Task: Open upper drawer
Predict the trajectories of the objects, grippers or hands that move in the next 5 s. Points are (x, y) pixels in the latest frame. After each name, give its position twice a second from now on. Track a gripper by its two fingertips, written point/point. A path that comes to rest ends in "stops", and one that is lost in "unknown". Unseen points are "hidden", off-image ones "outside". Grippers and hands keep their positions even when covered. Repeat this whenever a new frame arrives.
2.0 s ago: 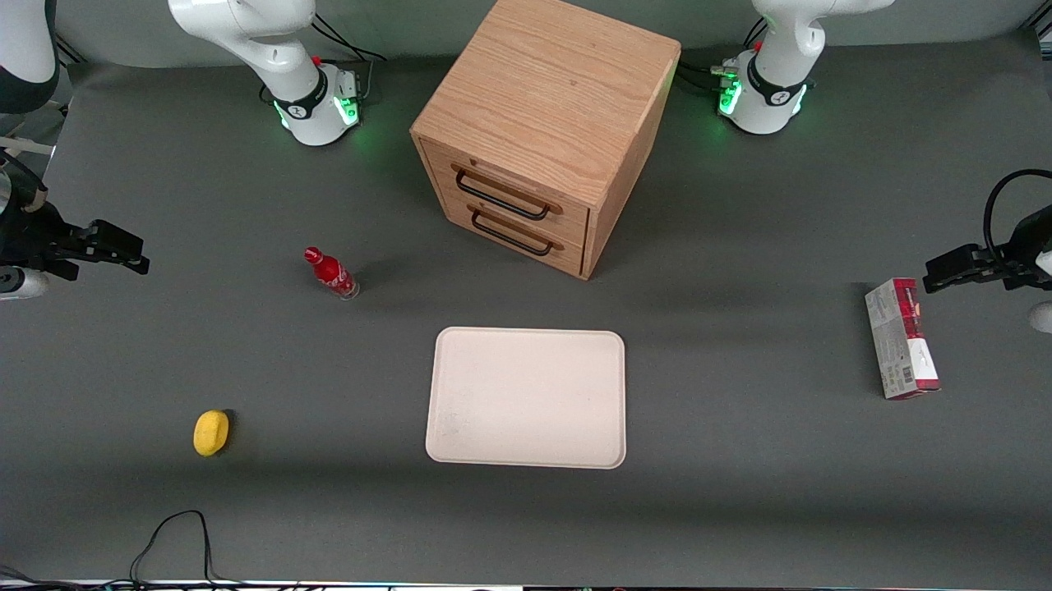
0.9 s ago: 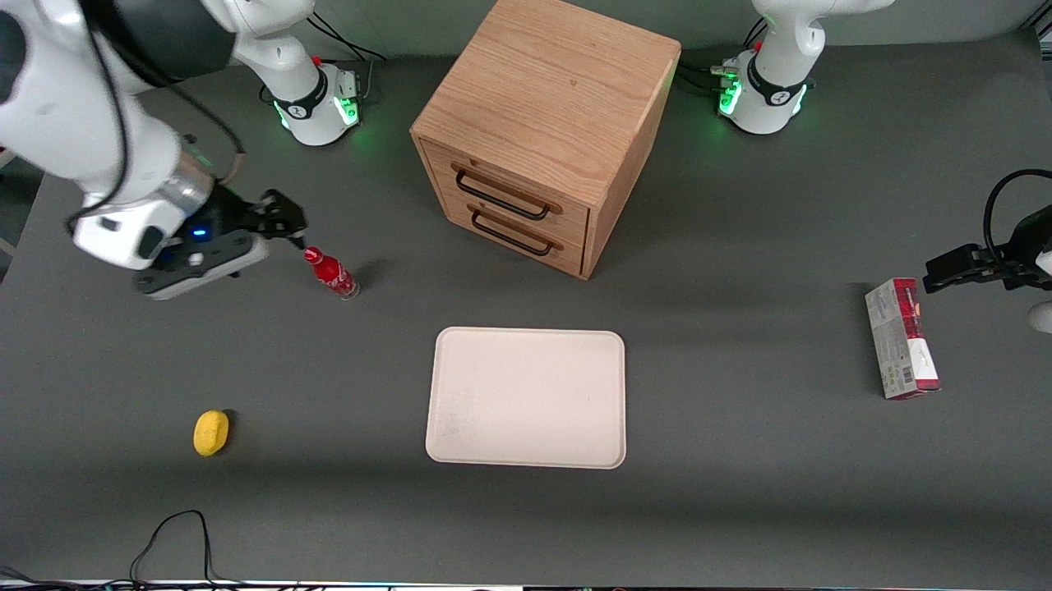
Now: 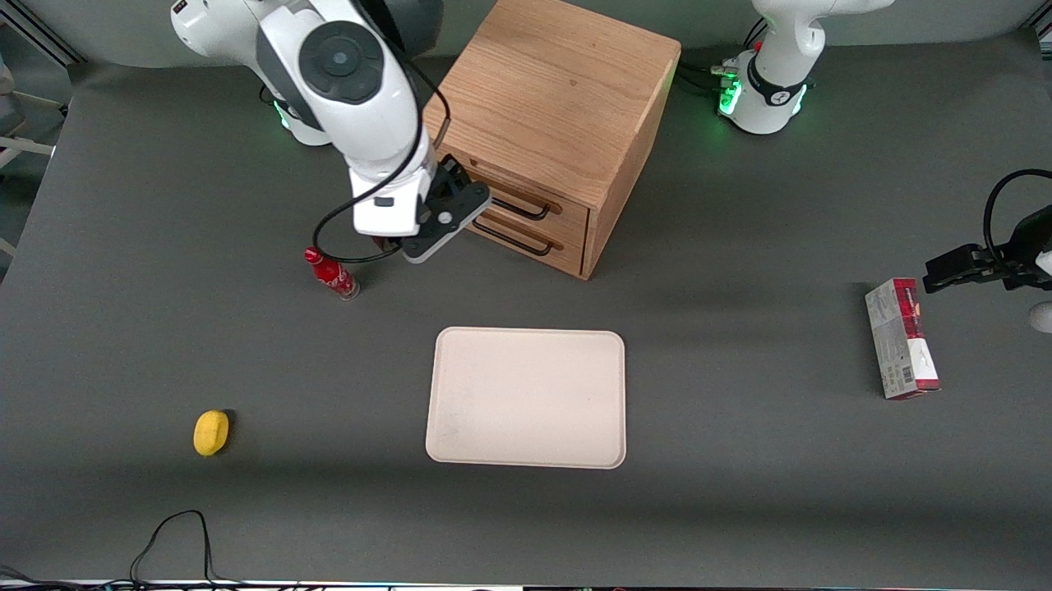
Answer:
wooden upper drawer with black handle: (539, 131) (539, 131) (539, 131) (539, 131) (539, 131) (539, 131) (539, 131) (537, 136) (525, 154) (518, 169) (509, 184)
gripper: (408, 244)/(453, 206) (442, 230)/(482, 190) (460, 219)/(493, 173) (460, 222)/(491, 175) (463, 235)/(493, 191) (470, 241)/(498, 198) (473, 245)/(500, 203) (469, 249)/(497, 207) (454, 269)/(485, 228) (447, 285)/(479, 245) (433, 302)/(467, 262)

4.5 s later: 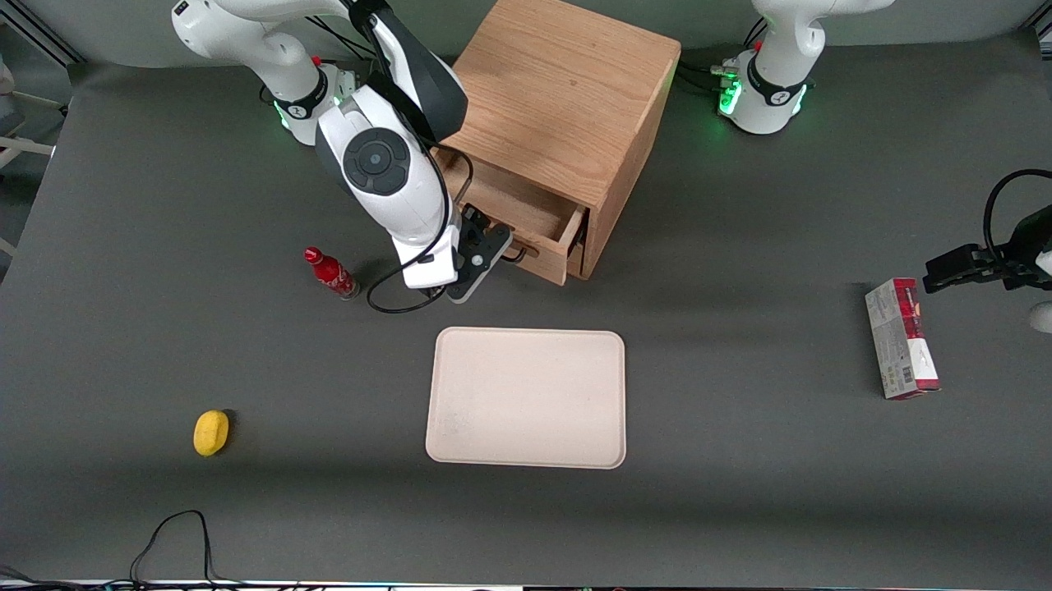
wooden upper drawer with black handle: (518, 169) (509, 185) (499, 201) (489, 219) (480, 233) (474, 246) stops
gripper: (447, 286)/(479, 245) (432, 303)/(467, 262) (423, 319)/(458, 278) (408, 338)/(444, 298) (395, 354)/(433, 315) (378, 370)/(418, 332) (375, 376)/(414, 338) (370, 374)/(410, 334) (345, 360)/(395, 325) (266, 318)/(328, 298) (173, 304)/(238, 294)

